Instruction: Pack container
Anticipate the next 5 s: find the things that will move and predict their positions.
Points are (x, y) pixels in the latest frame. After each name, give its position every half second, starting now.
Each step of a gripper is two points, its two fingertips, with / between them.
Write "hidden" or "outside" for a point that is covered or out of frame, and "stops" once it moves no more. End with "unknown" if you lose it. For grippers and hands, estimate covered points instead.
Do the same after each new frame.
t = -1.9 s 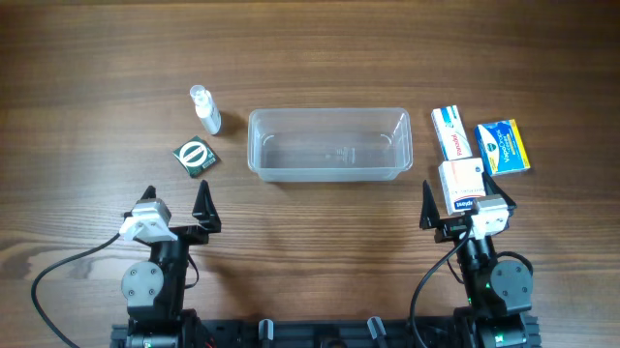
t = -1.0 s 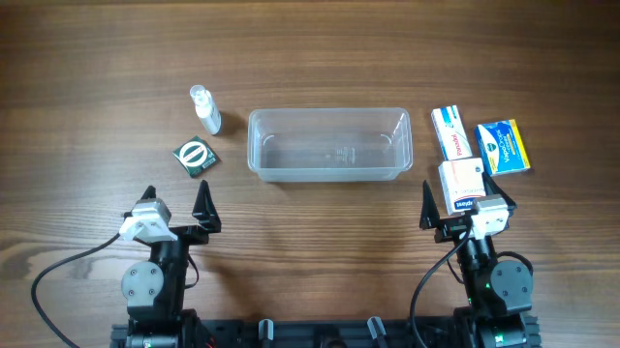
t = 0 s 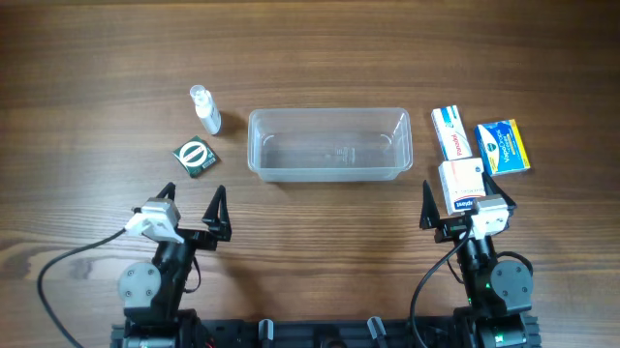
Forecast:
robot's left gripper: (173, 183)/(220, 187) (152, 131)/(203, 120) (164, 158)/(209, 137) (169, 167)/(209, 143) (170, 162)/(208, 137) (164, 130)/(209, 118) (173, 104)/(217, 97) (188, 108)/(231, 104) (196, 109)/(225, 108) (204, 107)/(215, 106) (199, 94)/(211, 94)

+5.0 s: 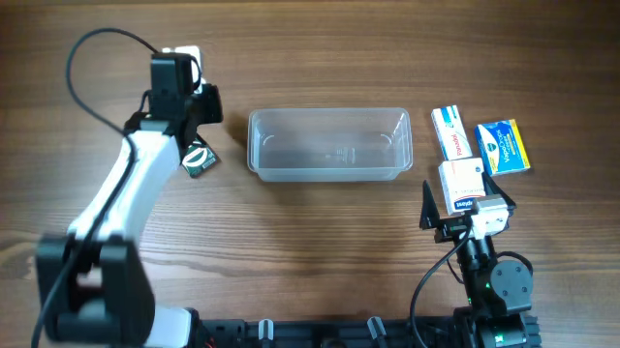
small white bottle: hidden (246, 102) (269, 118) hidden hidden hidden hidden hidden hidden hidden hidden
robot's left gripper: (199, 94)/(211, 94) (238, 101)/(251, 100) (259, 116)/(272, 116) (264, 122)/(277, 122) (263, 129)/(275, 129) (262, 132)/(274, 133) (263, 133)/(275, 133) (263, 135)/(275, 135) (258, 138)/(280, 138) (259, 131)/(281, 131) (252, 127)/(276, 127)

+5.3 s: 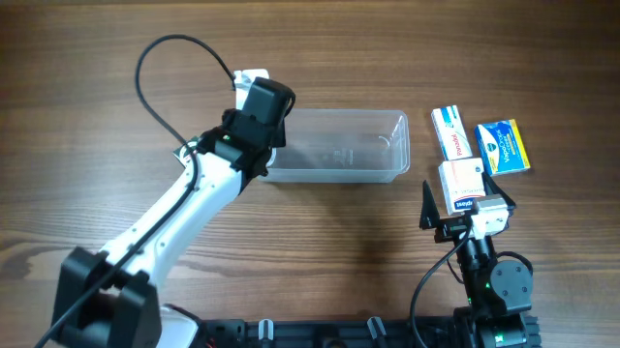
small green box with white circle: (195, 157) (195, 157) (195, 157) (195, 157) (195, 157) (195, 157) (195, 157) (195, 157) (194, 157) (192, 133) (211, 110)
robot's left gripper: (242, 116)/(270, 115) (180, 116)/(217, 105) (167, 152)/(201, 130) (179, 168)/(209, 142) (180, 168)/(209, 143) (180, 170)/(210, 145) (182, 170)/(210, 147) (184, 169)/(208, 149) (185, 171)/(208, 152) (178, 154)/(199, 139) (204, 120)/(232, 109)

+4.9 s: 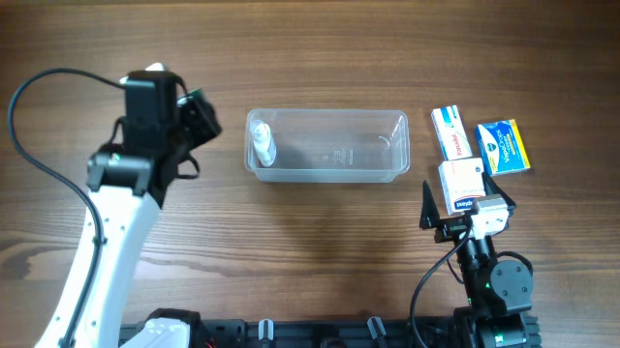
small green box with white circle: (190, 107) (281, 117) hidden hidden hidden hidden hidden hidden hidden hidden hidden
robot's left gripper: (185, 123)/(211, 110) (277, 126)/(306, 125) (294, 139)/(321, 138) (289, 146)/(316, 146) (288, 150)/(314, 150) (284, 150)/(316, 150) (305, 148)/(307, 148) (320, 145)/(320, 145) (328, 144)/(328, 144) (326, 151)/(326, 151) (321, 152)/(321, 152)

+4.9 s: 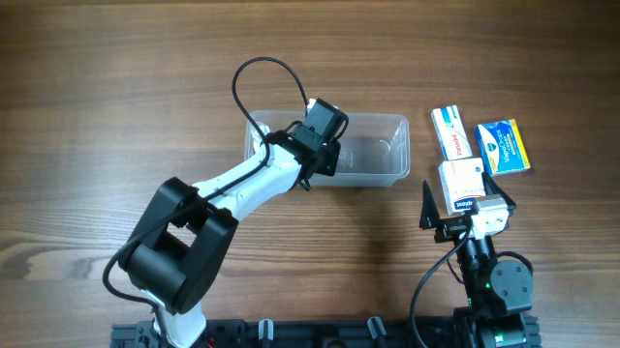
robot's left gripper: (321, 152)/(321, 152) (317, 151)/(317, 151) (313, 151)/(313, 151) (318, 154)/(318, 154) (319, 155)/(319, 155) (315, 157)/(315, 157) (311, 153)/(311, 153) (297, 103)/(312, 106) (130, 105)/(175, 79) (121, 107)/(165, 79) (122, 107)/(166, 80)
robot's right gripper: (427, 182)/(481, 173) (427, 182)/(481, 173) (427, 182)/(481, 173) (427, 182)/(481, 173) (427, 182)/(481, 173) (427, 182)/(481, 173) (427, 182)/(481, 173) (427, 182)/(481, 173) (427, 182)/(481, 173) (427, 182)/(481, 173) (453, 176)/(516, 168)

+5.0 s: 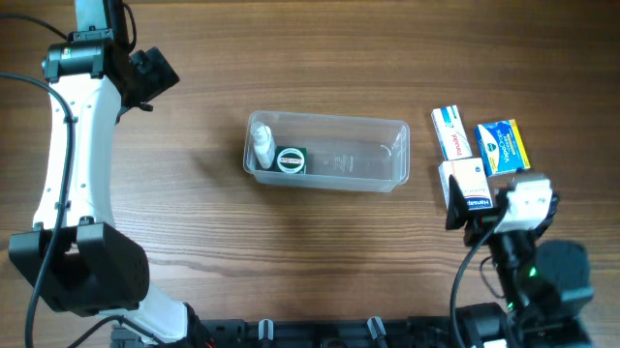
white Hansaplast box: (465, 186) (465, 186) (467, 184) (469, 182) (471, 181) (469, 180) (469, 180) (470, 181) (466, 180) (452, 180) (452, 180)
robot's right gripper: (453, 176)/(516, 168) (438, 153)/(486, 144) (464, 163)/(511, 168) (438, 187)/(483, 186) (440, 185)/(485, 182) (452, 170)/(501, 167) (456, 173)/(503, 170) (443, 186)/(487, 182) (437, 185)/(480, 182) (424, 188)/(467, 183) (431, 179)/(476, 173)

